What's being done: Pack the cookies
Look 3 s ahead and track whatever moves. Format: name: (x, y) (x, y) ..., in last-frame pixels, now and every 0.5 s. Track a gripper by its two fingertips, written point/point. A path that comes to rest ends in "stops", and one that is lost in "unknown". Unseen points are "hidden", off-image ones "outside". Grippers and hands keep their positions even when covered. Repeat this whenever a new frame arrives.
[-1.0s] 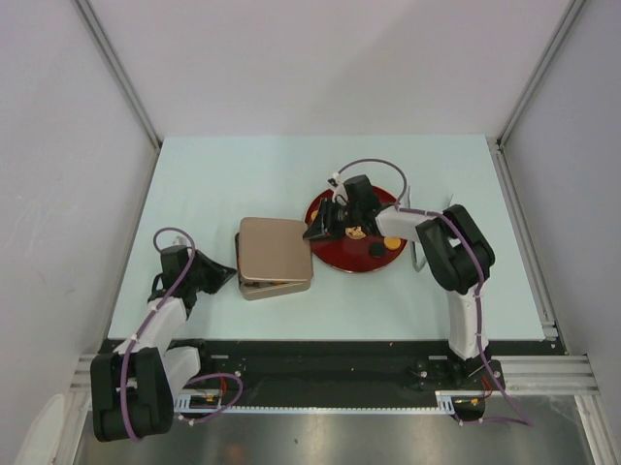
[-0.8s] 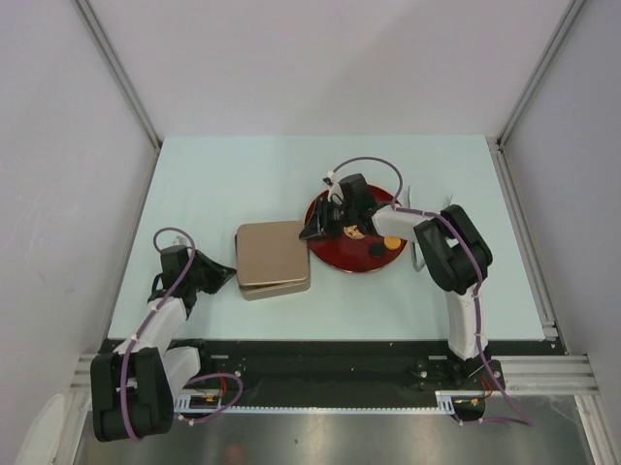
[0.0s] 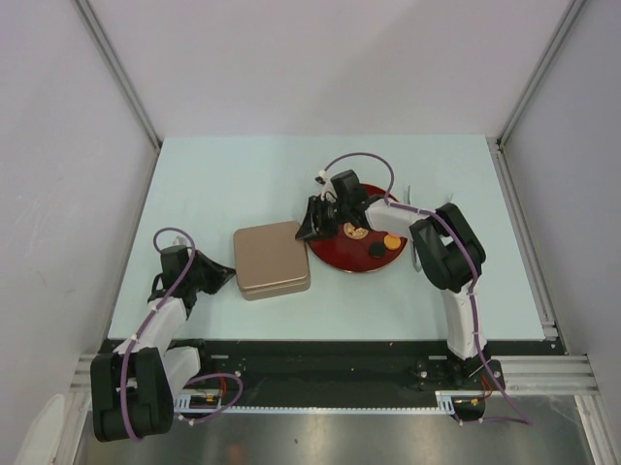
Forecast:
robot's left gripper: (234, 271)/(234, 271) (234, 273)/(234, 273) (234, 273)/(234, 273) (234, 273)/(234, 273) (233, 273)/(234, 273) (214, 261)/(221, 253) (207, 263)/(220, 249)
robot's right gripper: (297, 238)/(305, 240) (303, 236)/(313, 238) (297, 232)/(303, 232) (277, 254)/(280, 254) (272, 262)/(275, 262) (272, 258)/(279, 258) (298, 215)/(312, 213)

